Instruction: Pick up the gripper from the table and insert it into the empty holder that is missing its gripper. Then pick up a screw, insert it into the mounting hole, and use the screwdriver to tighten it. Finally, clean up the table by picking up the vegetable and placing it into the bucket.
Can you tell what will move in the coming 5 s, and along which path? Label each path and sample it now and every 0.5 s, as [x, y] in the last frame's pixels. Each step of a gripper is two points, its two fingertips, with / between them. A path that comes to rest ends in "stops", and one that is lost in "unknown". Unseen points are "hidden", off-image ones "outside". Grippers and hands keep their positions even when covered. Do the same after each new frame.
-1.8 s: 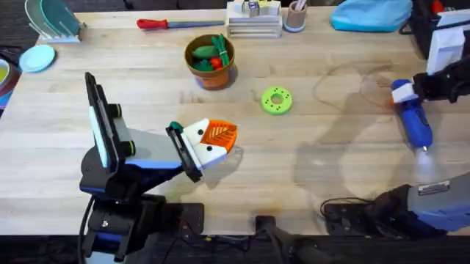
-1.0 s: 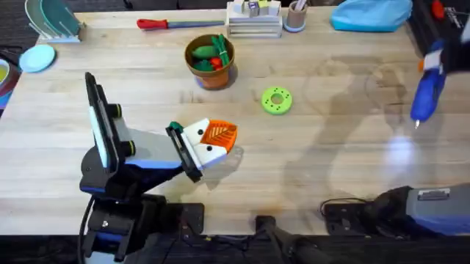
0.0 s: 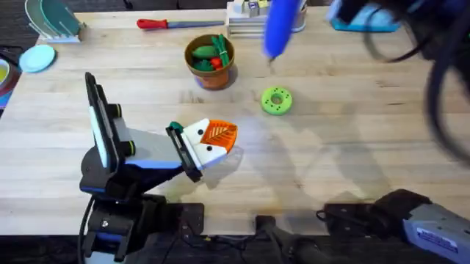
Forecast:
blue electric screwdriver: [284, 10] [218, 46] [174, 54] [173, 54] [172, 54] [170, 50] [185, 38] [280, 33] [345, 73] [342, 95] [341, 101]
right gripper: outside [191, 9]/[201, 0] [146, 43]/[162, 13] [146, 45]/[161, 18] [145, 48]/[160, 22] [143, 44]/[157, 19] [161, 29]/[175, 9] [265, 22]/[276, 17] [326, 65]/[339, 54] [322, 93]/[337, 80] [312, 103]/[342, 77]

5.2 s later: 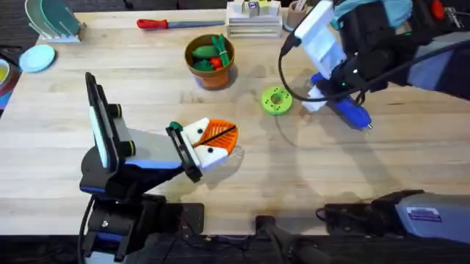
dark green toy cucumber: [181, 134] [181, 134] [181, 134] [181, 134] [181, 134] [181, 134] [181, 134] [182, 120] [185, 86] [187, 51] [200, 56]
left gripper: [235, 124]/[238, 128] [225, 111]/[249, 145] [215, 100]/[242, 128] [208, 105]/[203, 131] [201, 110]/[165, 134] [198, 115]/[153, 139] [197, 121]/[159, 145] [196, 110]/[165, 133] [194, 77]/[171, 94] [193, 43]/[177, 55] [213, 29]/[184, 60]
right gripper: [308, 105]/[344, 73] [295, 53]/[333, 10] [293, 49]/[334, 8] [291, 45]/[333, 6] stops

